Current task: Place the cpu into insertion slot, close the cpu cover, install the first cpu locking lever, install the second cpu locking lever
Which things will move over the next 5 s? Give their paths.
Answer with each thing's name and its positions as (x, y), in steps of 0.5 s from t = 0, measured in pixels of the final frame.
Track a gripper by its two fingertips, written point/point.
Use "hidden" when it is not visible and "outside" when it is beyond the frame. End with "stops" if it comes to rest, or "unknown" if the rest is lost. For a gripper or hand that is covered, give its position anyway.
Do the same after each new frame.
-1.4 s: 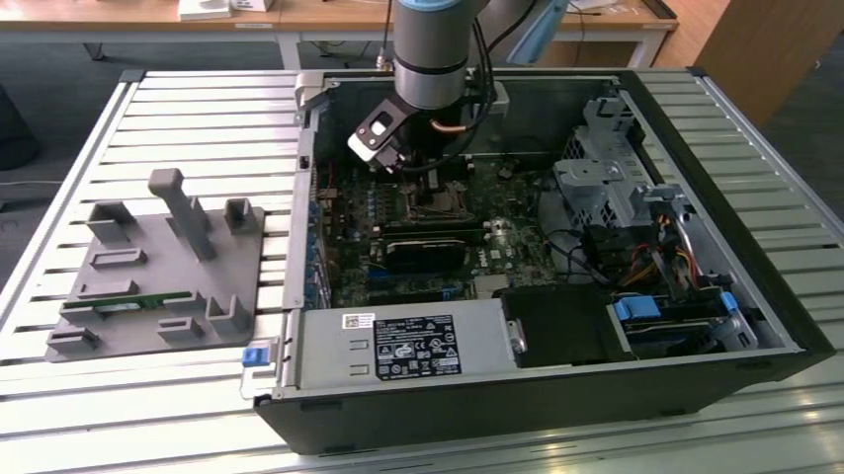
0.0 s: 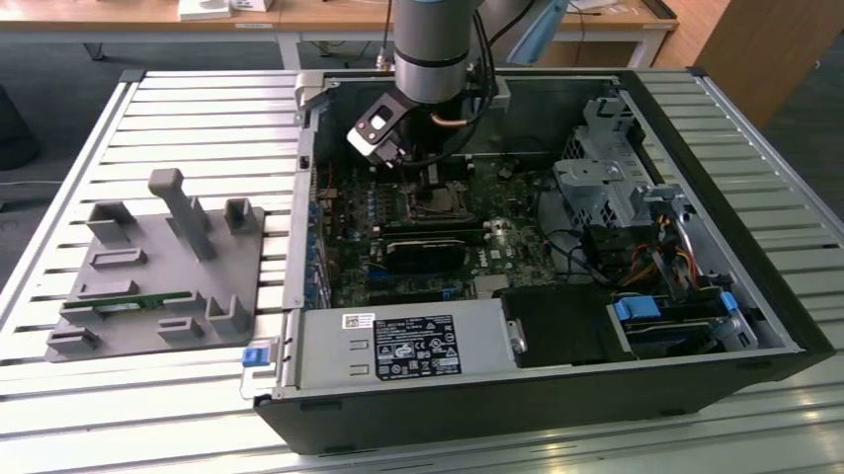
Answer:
gripper: (423, 206)/(423, 206) (426, 205)/(426, 205) (432, 205)/(432, 204) (436, 205)/(436, 204) (438, 205)/(438, 204) (438, 205)/(438, 204) (438, 204)/(438, 203) (438, 201)/(438, 201) (439, 197)/(439, 197) (439, 194)/(439, 193) (440, 189)/(440, 189)

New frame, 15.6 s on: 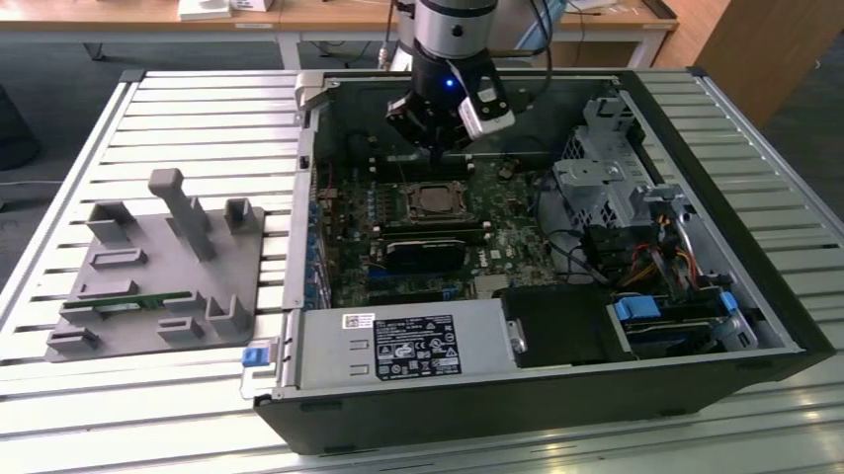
gripper: (432, 174)/(432, 174) (421, 174)/(421, 174) (409, 175)/(409, 175) (399, 176)/(398, 176) (391, 175)/(391, 175) (387, 173)/(387, 173) (385, 171)/(384, 171) stops

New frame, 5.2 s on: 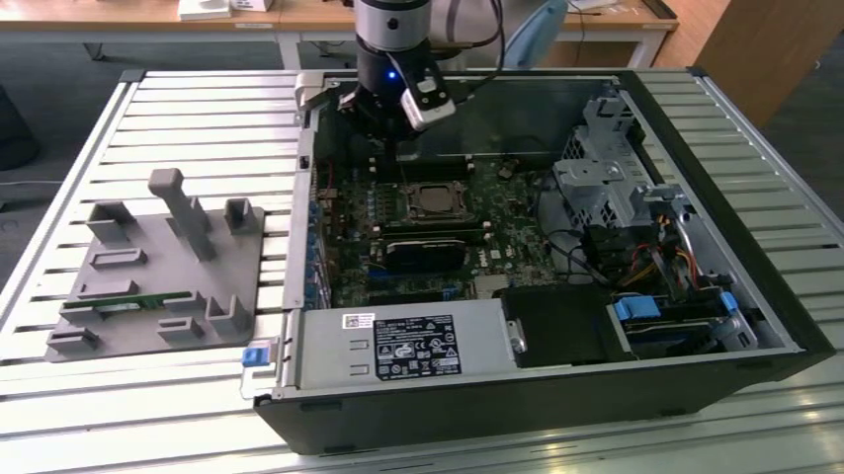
thin metal cpu locking lever: (402, 172) (403, 172) (406, 170) (420, 172) (429, 174) stops
gripper: (390, 166)/(389, 166) (393, 166)/(393, 166) (400, 166)/(399, 166) (408, 166)/(408, 166) (419, 166)/(418, 166) (421, 166)/(420, 166) (421, 164)/(420, 164) (422, 166)/(421, 166) (425, 168)/(424, 168) stops

